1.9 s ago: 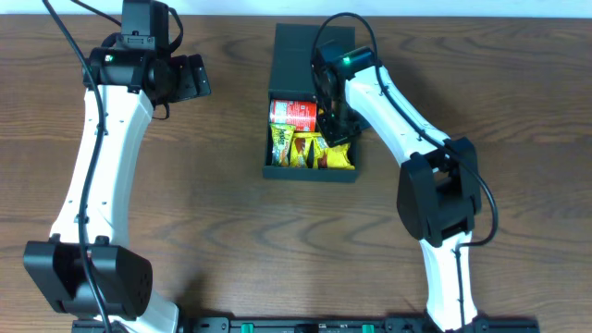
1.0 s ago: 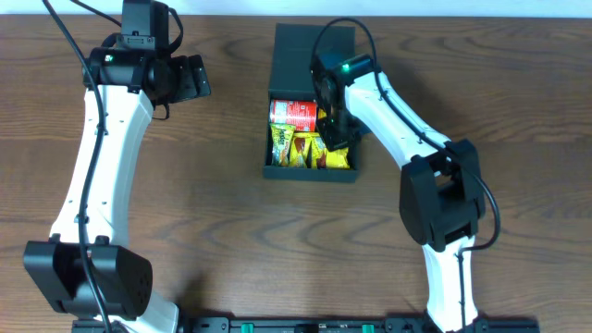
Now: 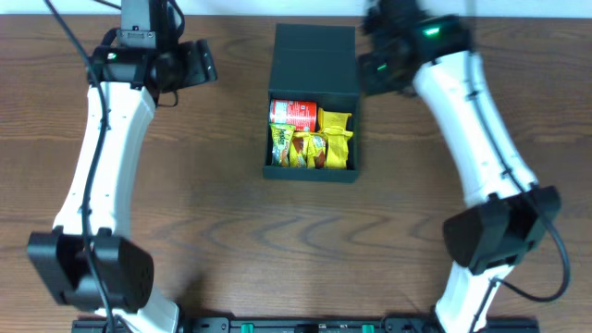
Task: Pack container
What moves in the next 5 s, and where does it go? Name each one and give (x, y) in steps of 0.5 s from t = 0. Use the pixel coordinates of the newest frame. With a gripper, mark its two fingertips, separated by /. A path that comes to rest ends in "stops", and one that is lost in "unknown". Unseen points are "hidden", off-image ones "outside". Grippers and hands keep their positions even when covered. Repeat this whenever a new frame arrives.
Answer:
dark green box with hinged lid: (313, 103) (313, 103) (313, 103) (313, 103) (313, 103) (313, 103) (312, 95) (312, 89) (312, 87) (314, 89) (314, 102)
robot's left gripper: (175, 70)/(210, 61) (237, 65)/(237, 65) (250, 59)/(250, 59) (250, 76)/(251, 75) (250, 73)/(250, 72) (250, 72)/(250, 72) (250, 72)/(250, 72) (254, 54)/(254, 54) (257, 51)/(257, 51) (268, 34)/(269, 33) (283, 32)/(283, 32)
robot's right gripper: (374, 80)/(374, 80) (406, 80)/(406, 80) (384, 79)/(384, 79) (375, 75)/(375, 75) (360, 85)/(360, 85) (358, 85)/(358, 85) (349, 70)/(349, 70) (345, 63)/(345, 63) (343, 60)/(343, 60) stops

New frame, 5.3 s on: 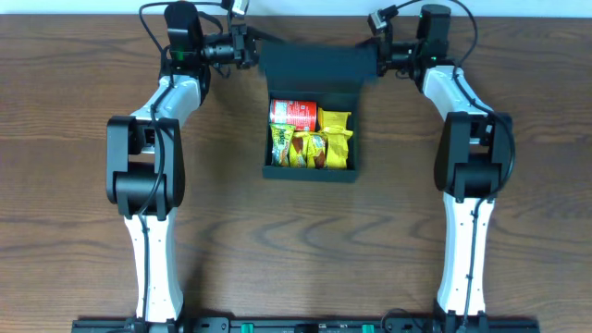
dark green box with hinged lid: (314, 110) (312, 137) stops
robot's left gripper: (285, 44)/(285, 44) (277, 38)/(277, 37) (277, 16)/(277, 16) outside outside outside outside outside (135, 18)/(201, 45) (57, 64)/(148, 94) (49, 197)/(136, 218)
robot's right gripper: (343, 56)/(343, 56) (361, 35)/(361, 35) (365, 26)/(365, 26) outside outside outside outside outside (481, 54)/(563, 40) (478, 65)/(558, 52) (478, 66)/(558, 52)

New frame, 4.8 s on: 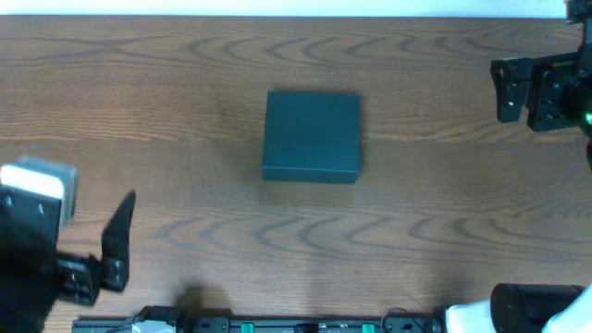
robot's left gripper: (38, 167)/(130, 191) (78, 198)/(153, 212) (106, 200)/(165, 198) (125, 213)/(174, 205) (131, 217)/(178, 208) stops
robot's right gripper: (478, 65)/(559, 52) (478, 66)/(559, 52) (478, 66)/(559, 52) (478, 66)/(559, 52) (478, 66)/(559, 52) (478, 66)/(559, 52) (501, 86)/outside (430, 199)/(489, 186) (408, 227)/(456, 216) (401, 233)/(446, 224) (401, 233)/(446, 224)

